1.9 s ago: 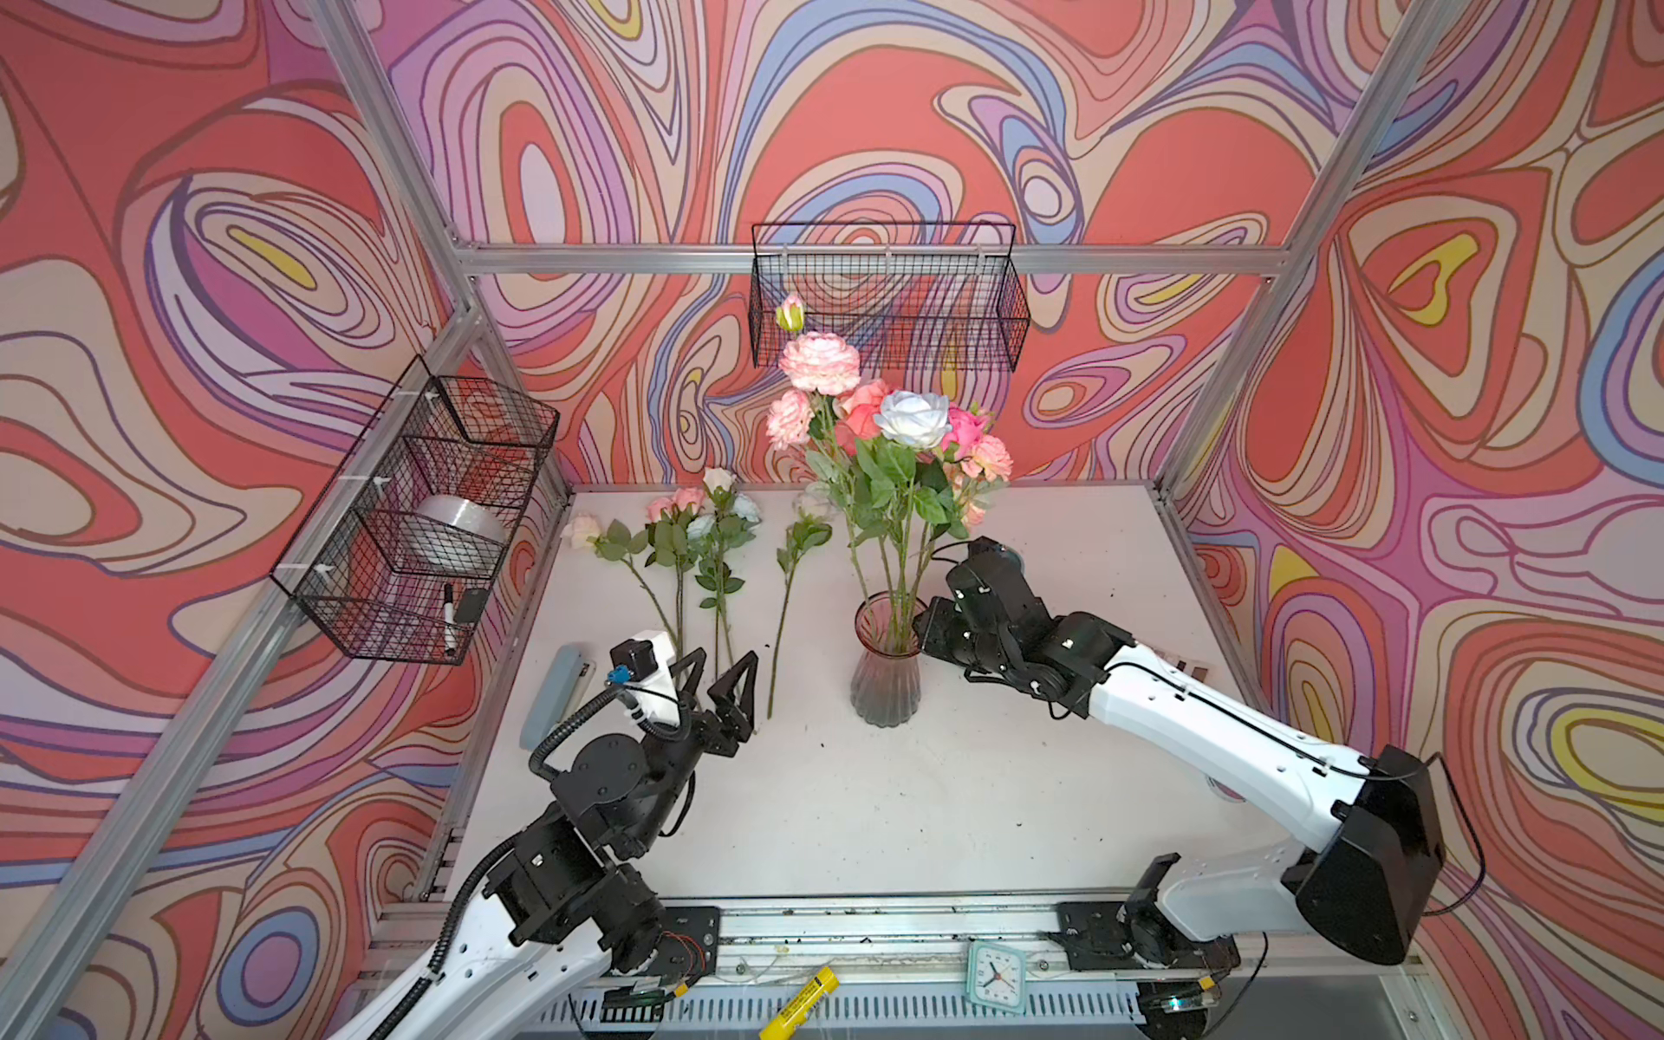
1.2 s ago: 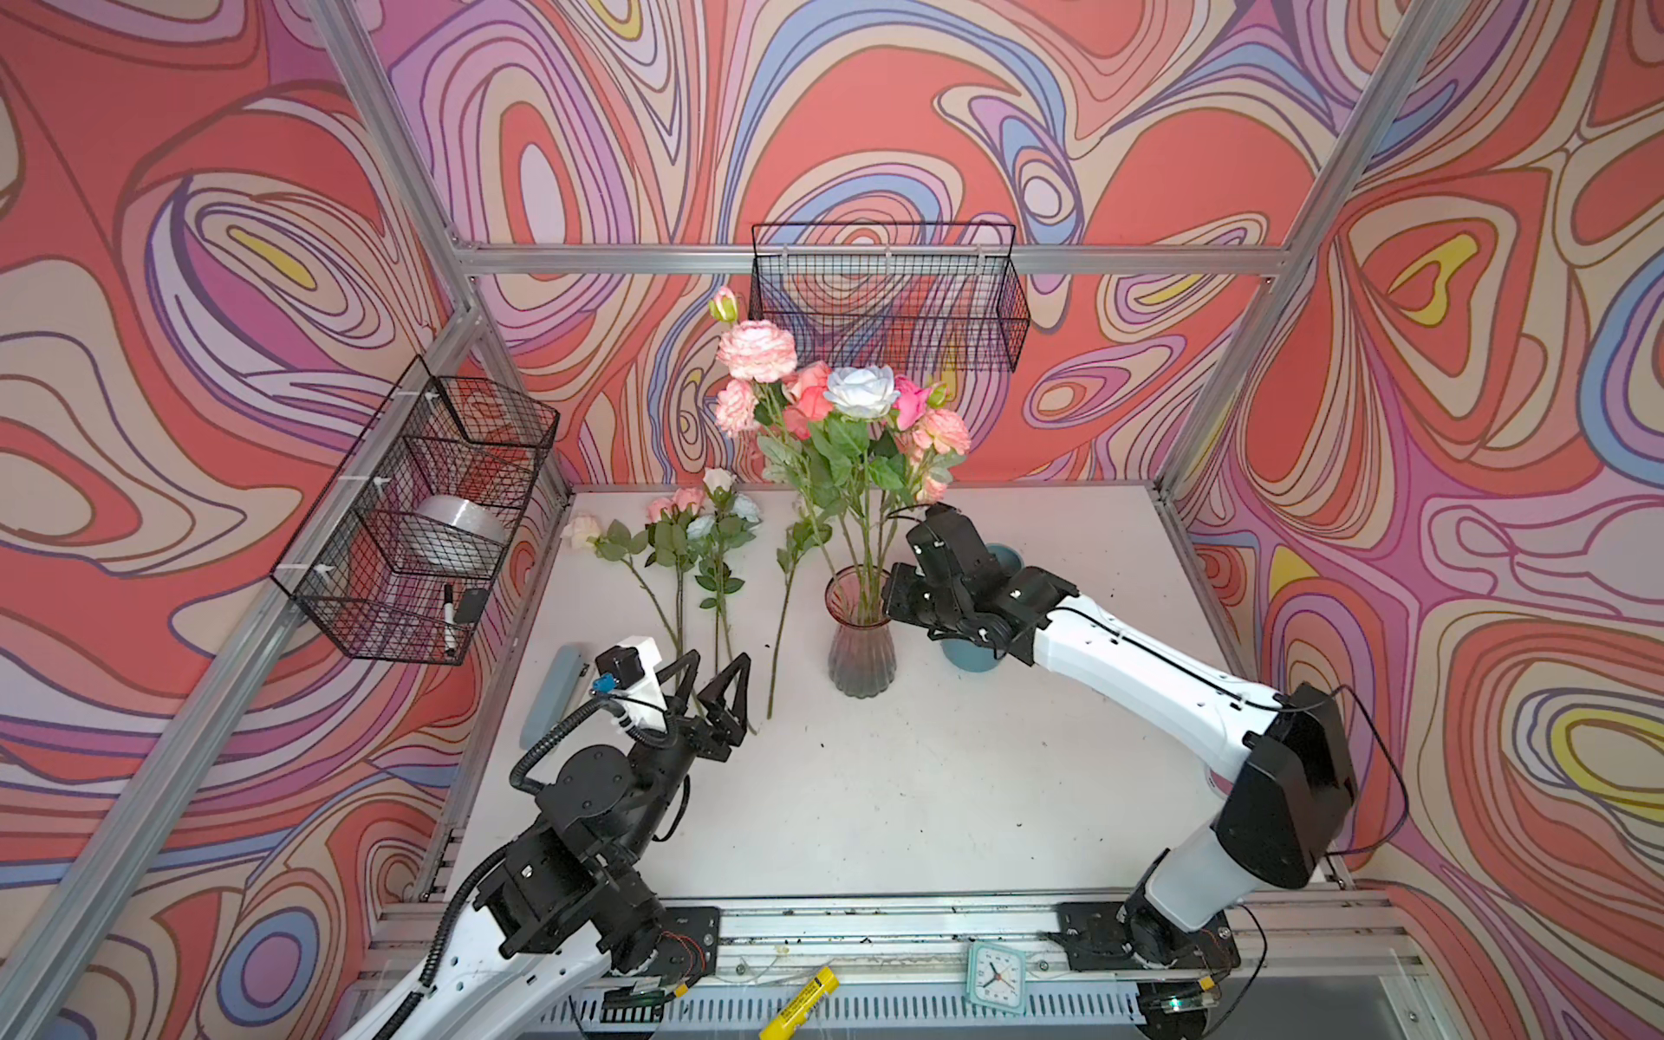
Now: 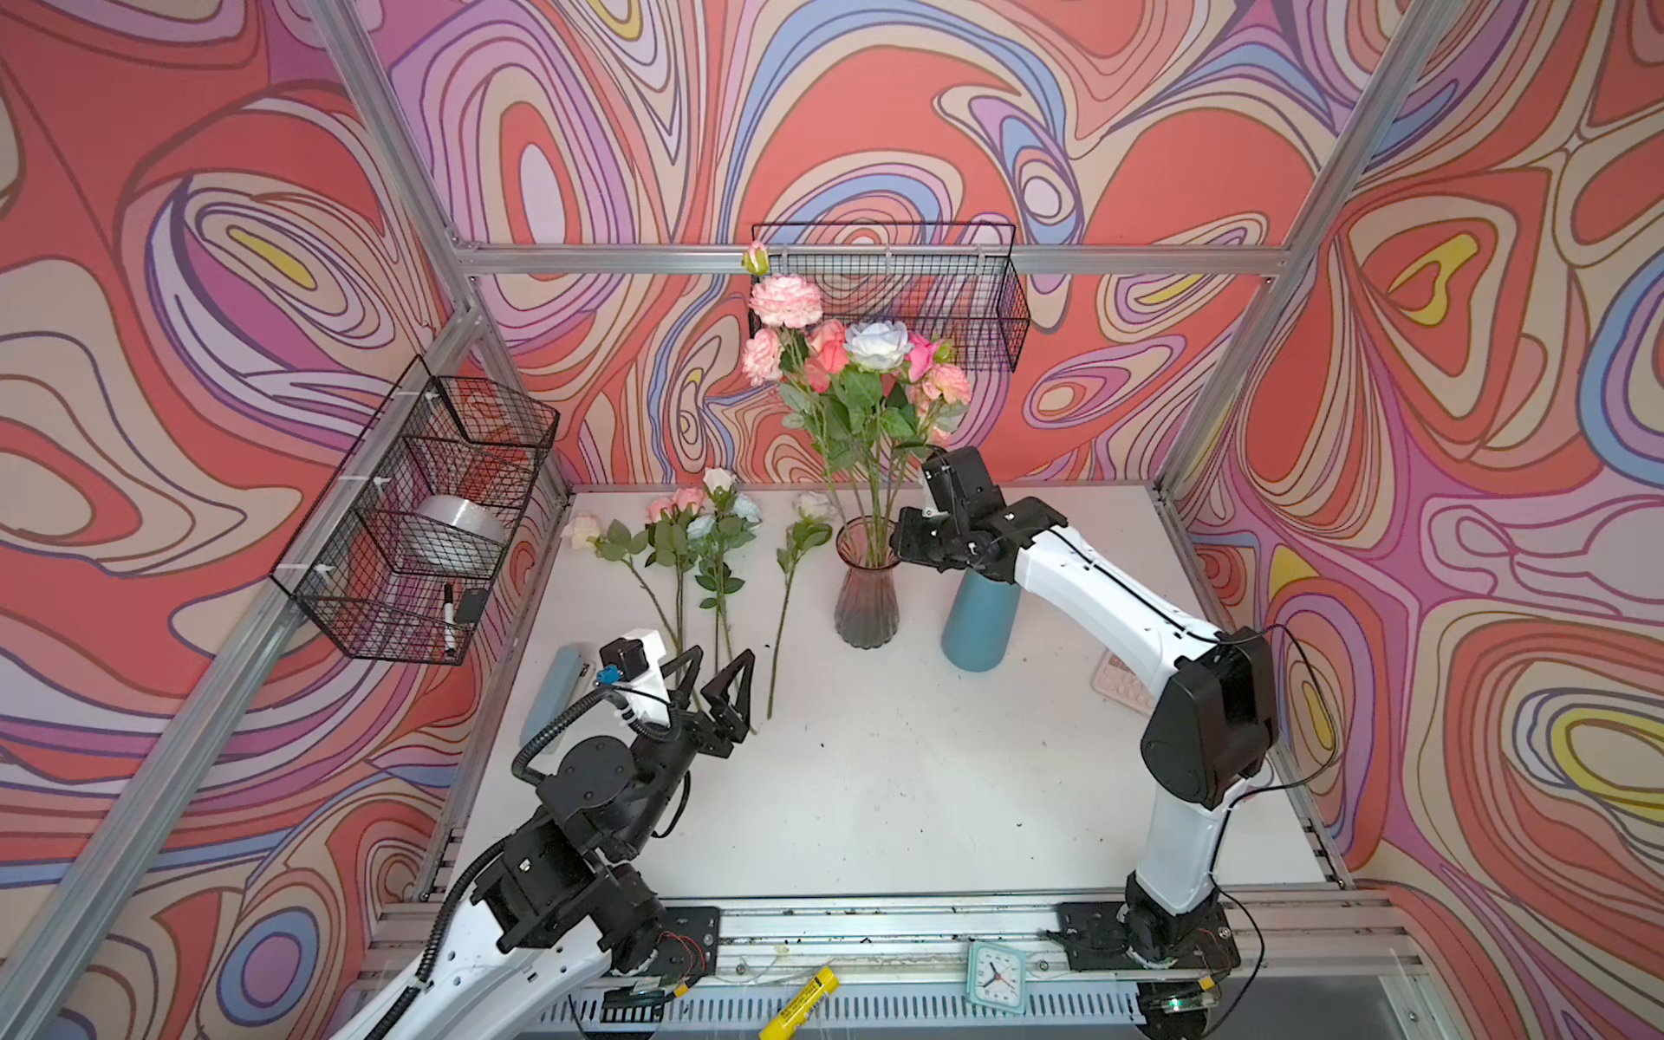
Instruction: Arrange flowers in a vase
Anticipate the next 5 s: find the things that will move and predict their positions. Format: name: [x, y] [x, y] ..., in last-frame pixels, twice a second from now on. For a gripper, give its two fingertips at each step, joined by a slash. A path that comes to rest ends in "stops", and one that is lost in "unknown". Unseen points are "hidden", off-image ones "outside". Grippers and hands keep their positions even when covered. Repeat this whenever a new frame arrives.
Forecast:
teal vase: [980, 608] [980, 608] [980, 608] [980, 609] [972, 616] [952, 628] [930, 663] [919, 683] stops
left gripper: [699, 647]/[751, 653] [702, 645]/[757, 647] [712, 647]/[769, 650] [713, 647]/[768, 650] [714, 647]/[769, 650] [713, 647]/[767, 650] [715, 647]/[769, 650] [722, 645]/[777, 652] [728, 642]/[782, 650] [728, 606]/[758, 611] [684, 603]/[713, 604]
right gripper: [894, 530]/[900, 546] [939, 517]/[941, 538] [1006, 528]/[1011, 548] [999, 550]/[1008, 565] [995, 566]/[1005, 576] [979, 583]/[990, 593] [951, 614]/[962, 624] [932, 636]/[945, 646] [924, 625]/[941, 635] [976, 583]/[985, 613] [992, 611]/[1003, 650]

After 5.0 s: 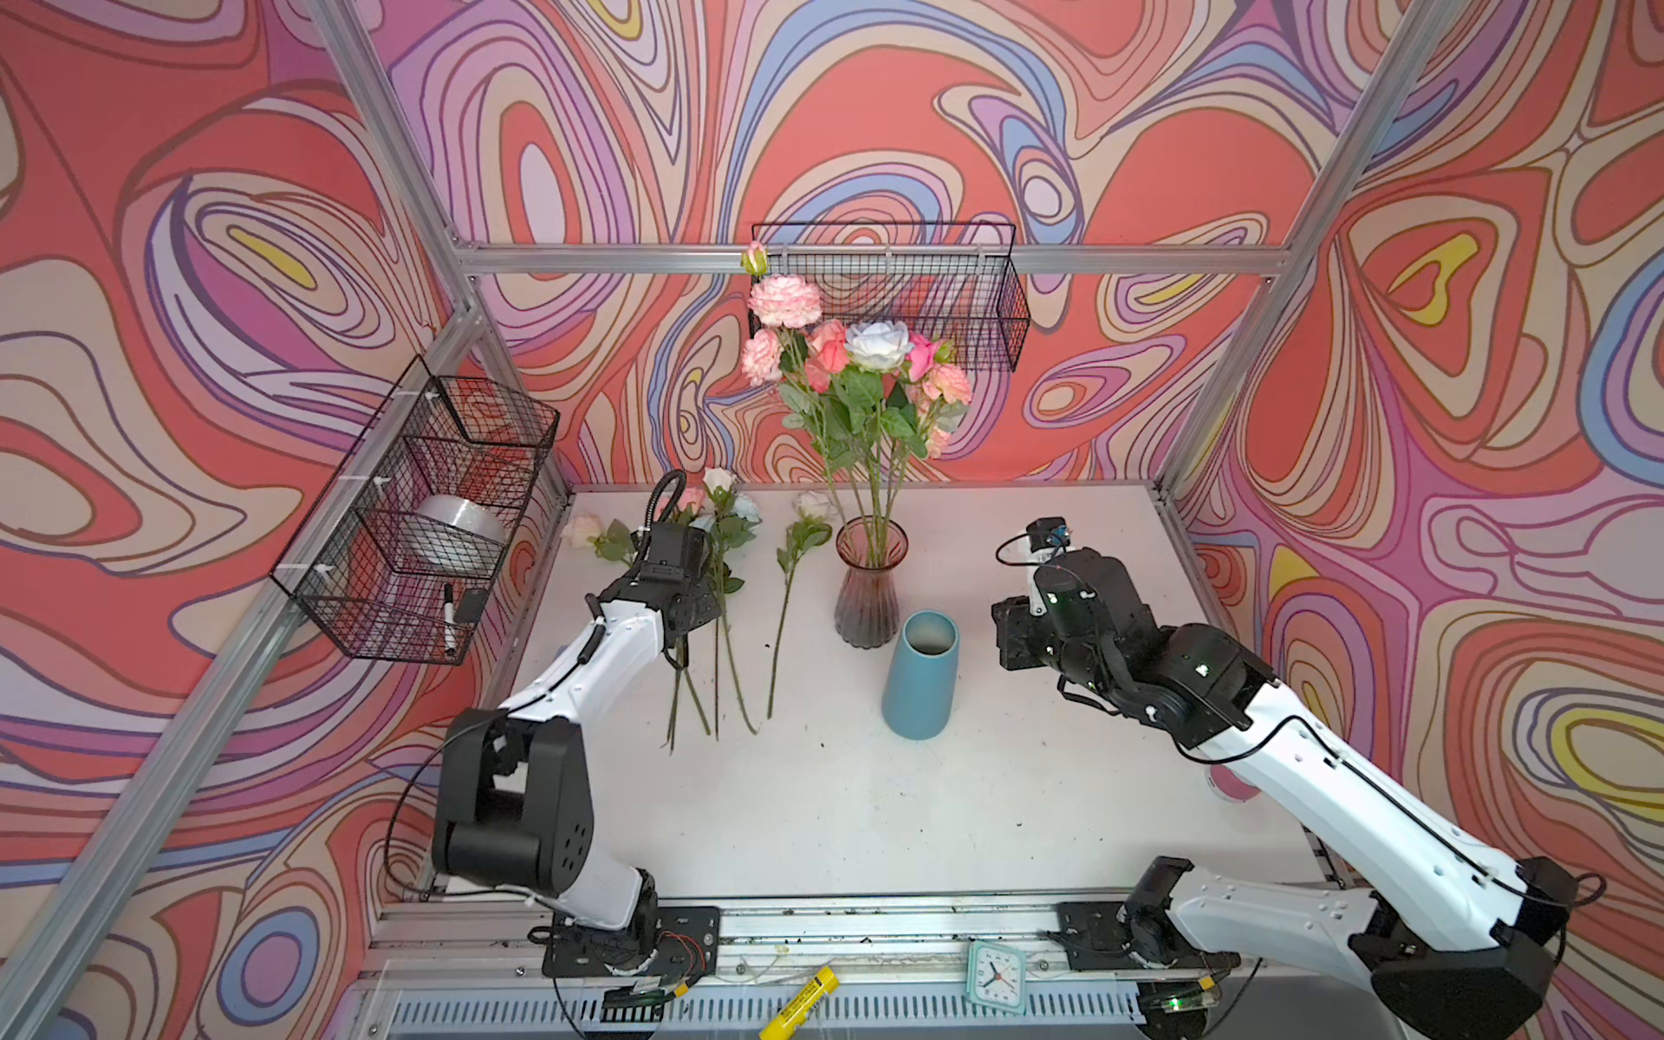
white rose: [718, 577] [718, 577] [718, 577] [731, 541] [751, 590] [764, 610] [767, 614] [767, 612] [750, 600] [709, 571] [729, 472]
pale blue flower: [725, 588] [725, 588] [728, 588] [733, 580] [759, 608] [768, 619] [770, 621] [770, 621] [760, 616] [746, 608] [746, 608]
left gripper: [681, 603]/[710, 603] [718, 621]/[749, 619] [718, 637]/[736, 634] [718, 608]/[738, 606] [731, 653]/[759, 645] [735, 627]/[764, 621] [722, 628]/[755, 627] [718, 641]/[743, 646] [716, 634]/[730, 639] [708, 621]/[721, 624] [765, 561]/[776, 566]
right gripper: [993, 614]/[1004, 653] [983, 621]/[993, 660] [983, 621]/[993, 660] [980, 619]/[991, 658] [965, 619]/[978, 658] [956, 617]/[969, 656] [951, 610]/[965, 649] [950, 608]/[966, 647] [952, 608]/[967, 647] [956, 608]/[973, 649] [975, 608]/[990, 653]

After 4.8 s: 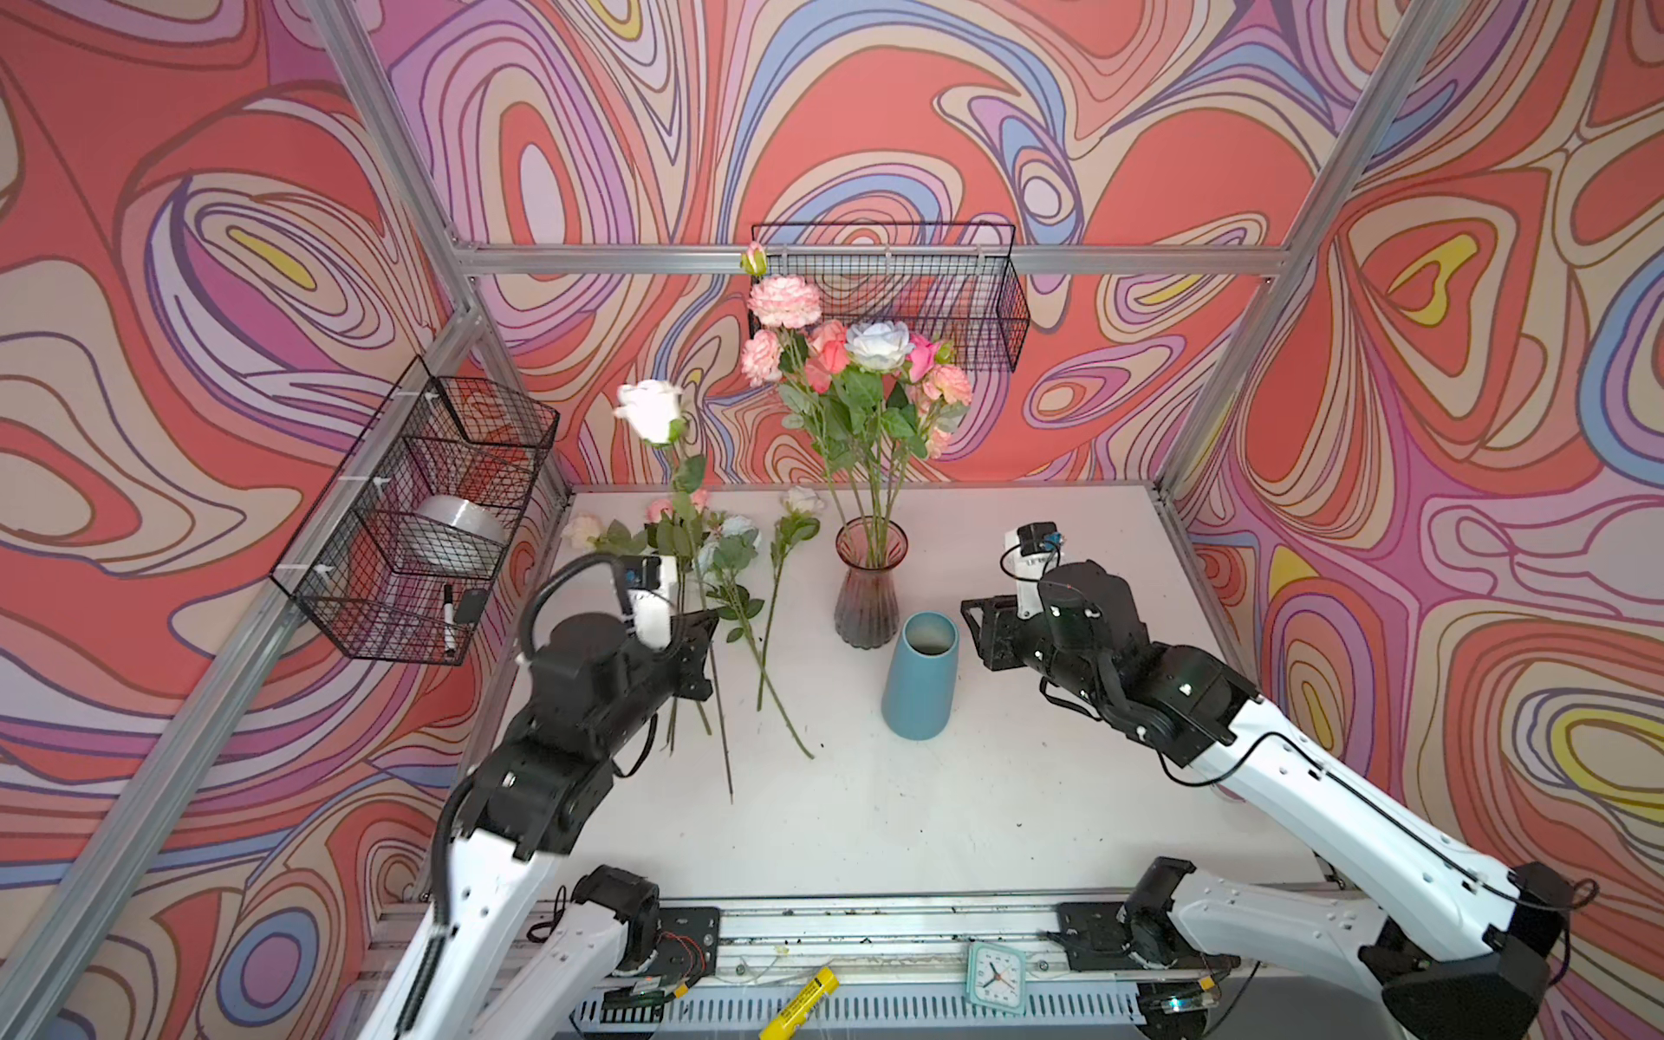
white rose: [684, 546] [796, 362] [906, 373] [945, 435] [945, 463] [940, 483] [936, 499] stops
left gripper: [702, 614]/[715, 616] [858, 484]/[867, 491] [933, 466]/[941, 474] [946, 518]/[954, 524] [866, 555]/[881, 559] [765, 586]/[790, 588] [682, 612]/[716, 612] [676, 617]/[708, 614] [670, 622]/[700, 617] [664, 626]/[692, 621] [655, 621]/[684, 616]
right gripper: [962, 608]/[980, 653] [995, 608]/[1004, 655] [1005, 610]/[1013, 659] [1006, 621]/[1014, 669] [1001, 624]/[1009, 671] [994, 624]/[1003, 671] [987, 625]/[997, 671] [982, 627]/[992, 674] stops

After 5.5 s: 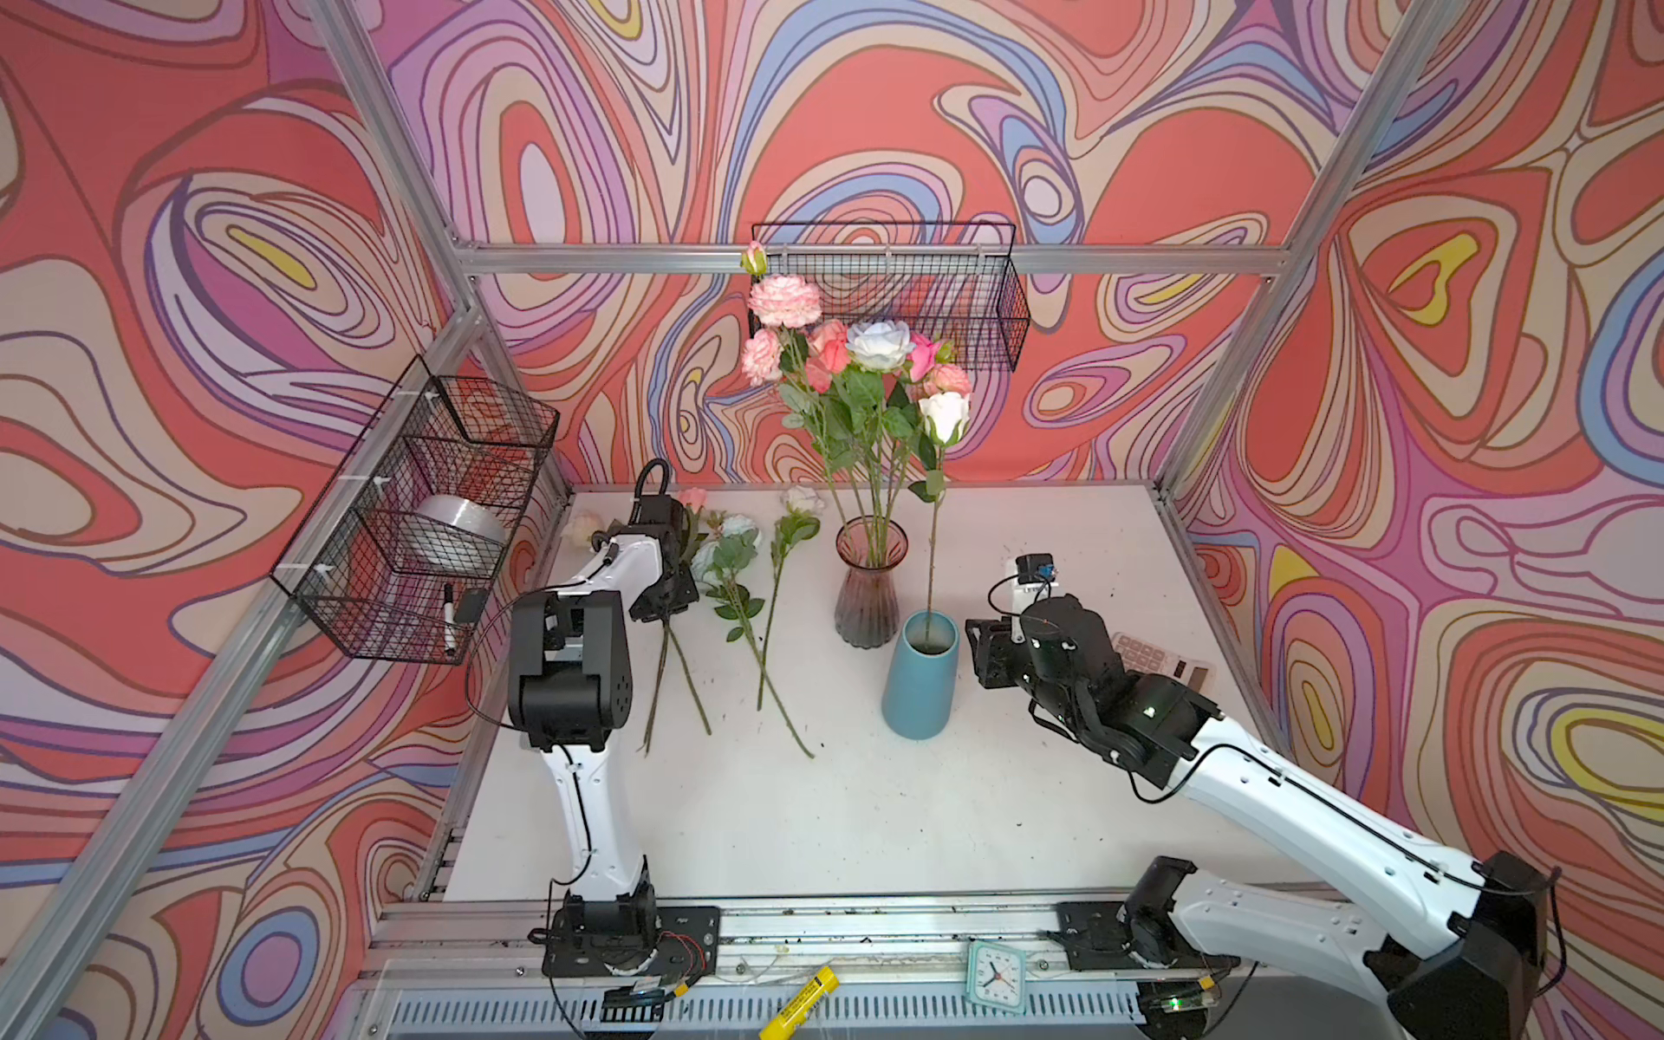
pink rose: [673, 595] [671, 595] [684, 607] [704, 619] [721, 607] [723, 495] [725, 383] [900, 273] [1027, 364] [996, 460] [984, 502]
pink rose: [655, 598] [655, 601] [667, 616] [683, 637] [697, 653] stops
left gripper: [645, 619]/[676, 614] [653, 624]/[681, 619] [666, 637]/[693, 632] [688, 653]/[711, 646] [708, 654]/[728, 647] [726, 596]/[742, 595] [744, 538]/[756, 543] [889, 473]/[897, 481] [975, 499]/[983, 507] [944, 575]/[952, 582] [926, 580]/[941, 593]
right gripper: [965, 627]/[978, 673] [965, 627]/[978, 673] [963, 626]/[977, 673] [961, 625]/[976, 672] [961, 623]/[976, 670] [970, 616]/[983, 664] [979, 609]/[990, 658] [998, 601]/[1006, 653] [1017, 603]/[1022, 658] [1006, 616]/[1011, 668] [995, 618]/[1001, 668]

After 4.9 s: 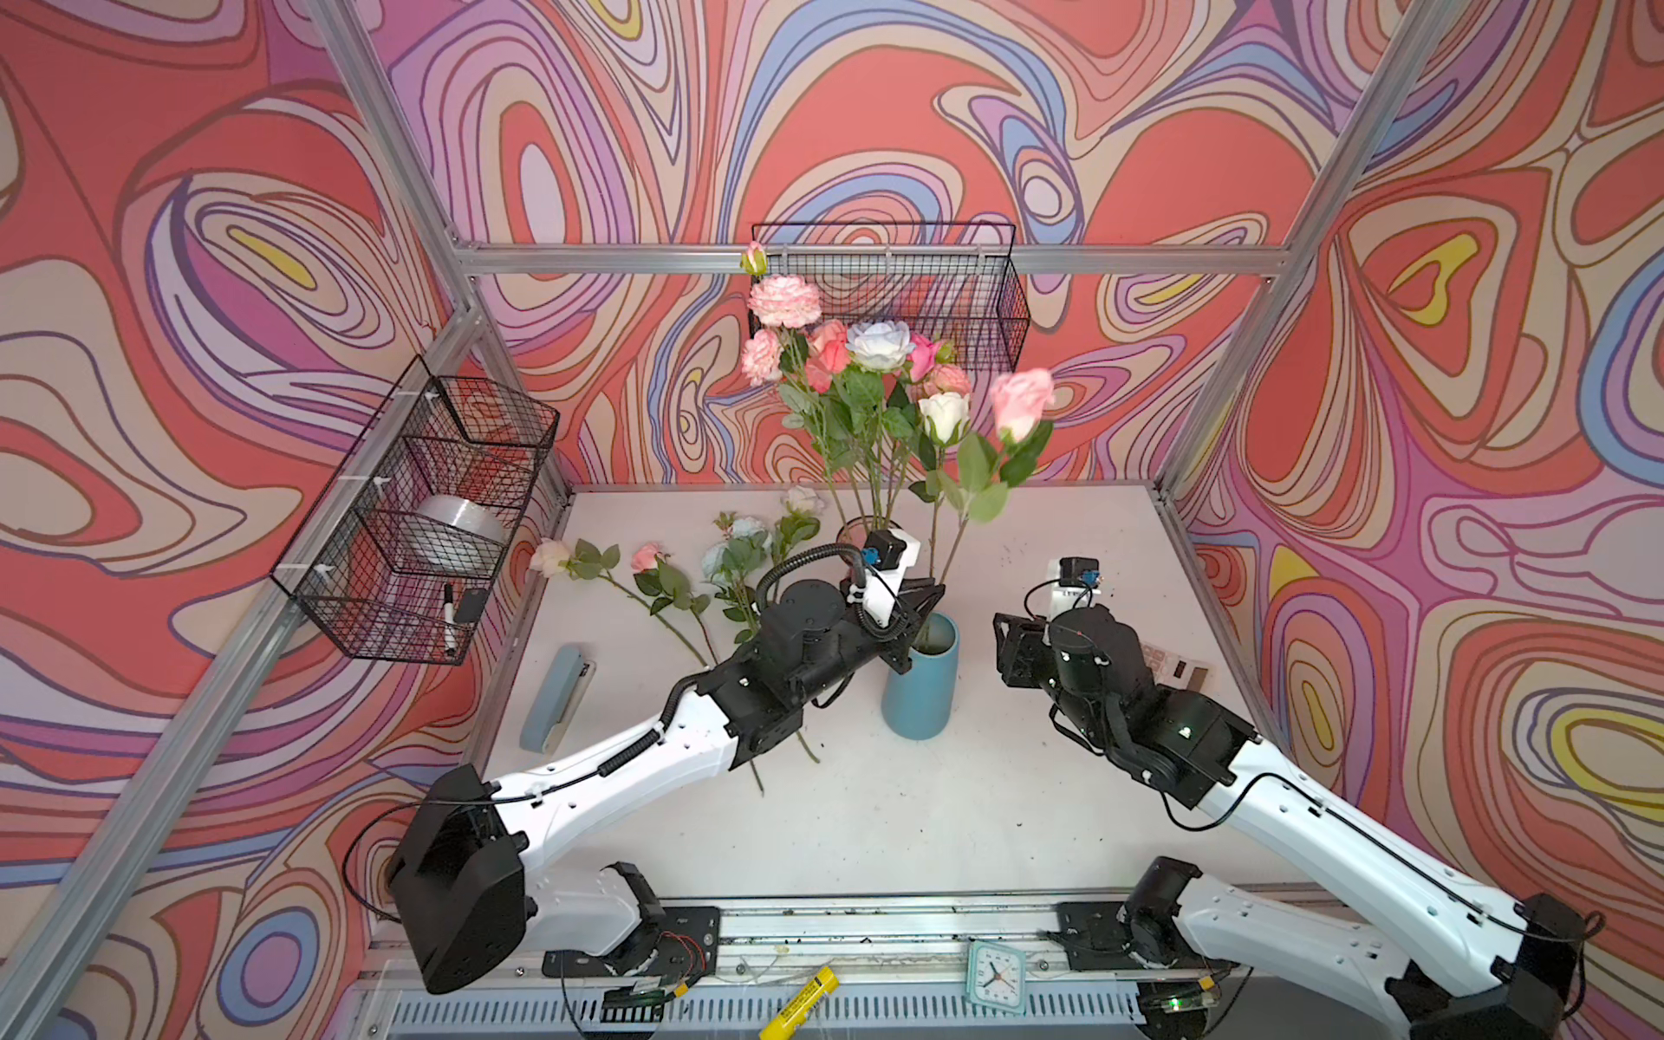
pink rose: [978, 491] [1009, 546] [1002, 535] stops
pink rose: [697, 653] [697, 653] [697, 653] [696, 654] [692, 656] [688, 658] [689, 658] [694, 624] [737, 568] [840, 496] [937, 423]
left gripper: [933, 580]/[946, 590] [894, 582]/[920, 603] [768, 621]/[795, 626] [689, 648]/[718, 643] [685, 651]/[714, 645] [684, 655]/[711, 648] [688, 660]/[707, 654] [700, 629]/[713, 626] [749, 585]/[760, 589] [848, 542]/[857, 549] [937, 491]/[945, 499]
right gripper: [996, 619]/[1001, 668] [993, 614]/[1001, 666] [998, 614]/[1006, 667] [999, 616]/[1008, 669] [995, 619]/[1005, 671] [992, 620]/[1002, 672] [988, 621]/[1000, 673] [981, 624]/[997, 678] [964, 631]/[986, 683] [961, 632]/[986, 685] [981, 628]/[1002, 685]

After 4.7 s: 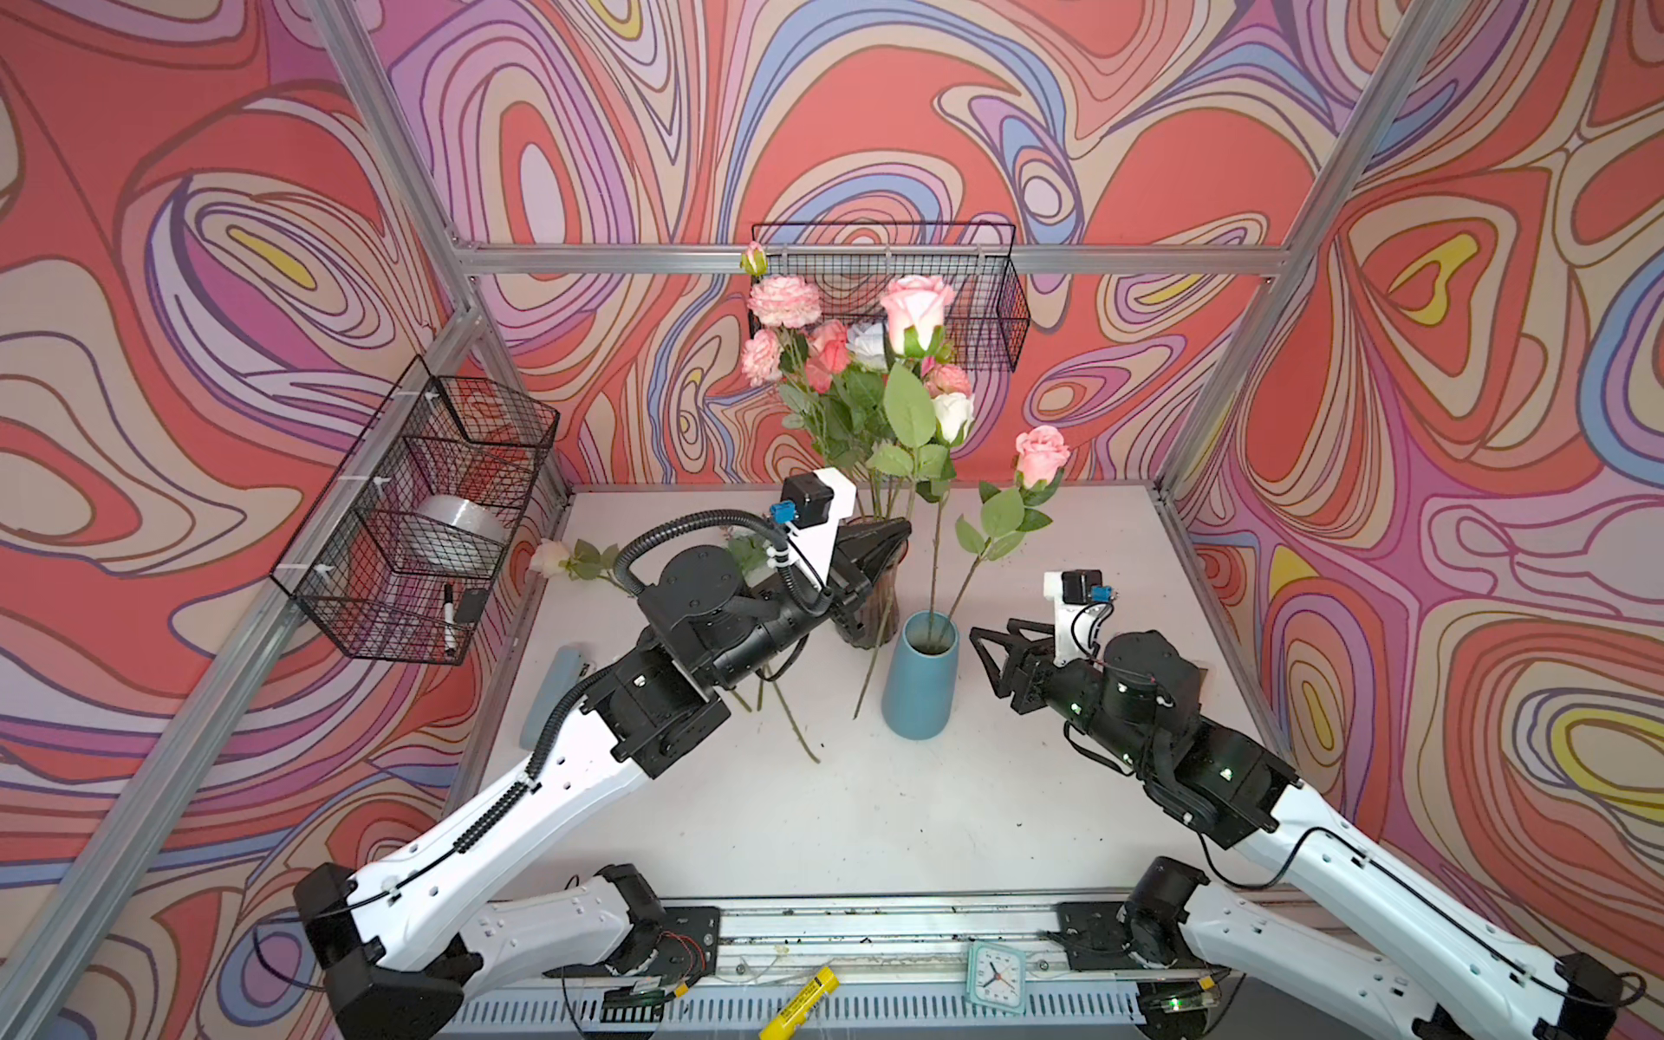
pink rose: [900, 455] [970, 395] [970, 439] [955, 491] [926, 520] stops
left gripper: [902, 517]/[910, 525] [967, 468]/[975, 476] [971, 495]/[979, 502] [954, 528]/[971, 540] [884, 549]/[916, 566] [767, 582]/[800, 590] [708, 614]/[742, 617] [690, 630]/[722, 623] [656, 624]/[689, 609] [654, 635]/[682, 624] [666, 657]/[683, 649]

